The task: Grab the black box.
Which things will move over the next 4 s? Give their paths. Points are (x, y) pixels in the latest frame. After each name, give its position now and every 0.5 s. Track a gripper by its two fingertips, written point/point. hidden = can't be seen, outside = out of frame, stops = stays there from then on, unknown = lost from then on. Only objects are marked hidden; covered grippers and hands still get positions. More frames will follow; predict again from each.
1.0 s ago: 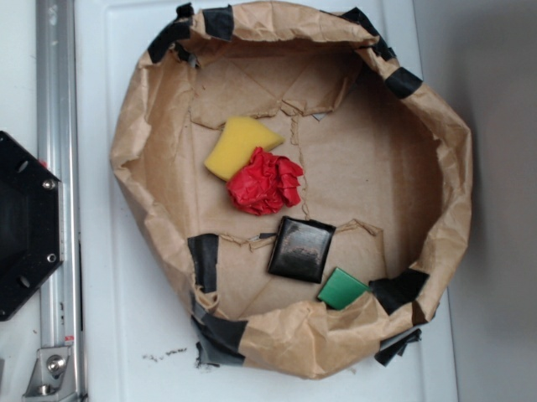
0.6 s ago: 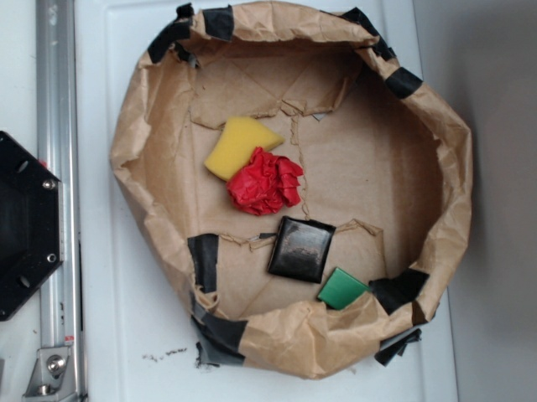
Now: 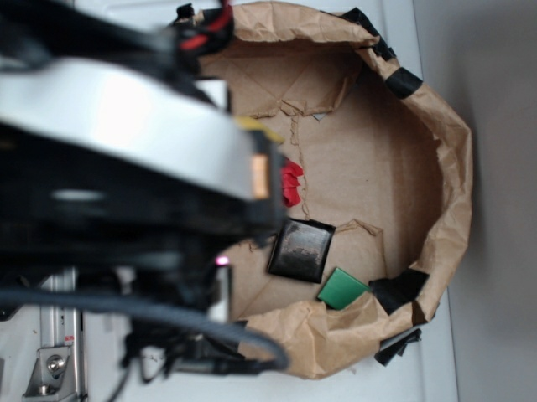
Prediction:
crumpled red paper: (264, 183) (264, 183) (264, 183) (264, 183) hidden hidden hidden hidden (194, 194)
robot gripper: (220, 286)/(216, 100) (247, 236)/(263, 118) (246, 236)/(267, 128) (259, 253)/(275, 145) (284, 293)/(294, 193) (284, 302)/(299, 207) (304, 293)/(321, 219) (286, 235)/(289, 169) (268, 178)/(258, 119)

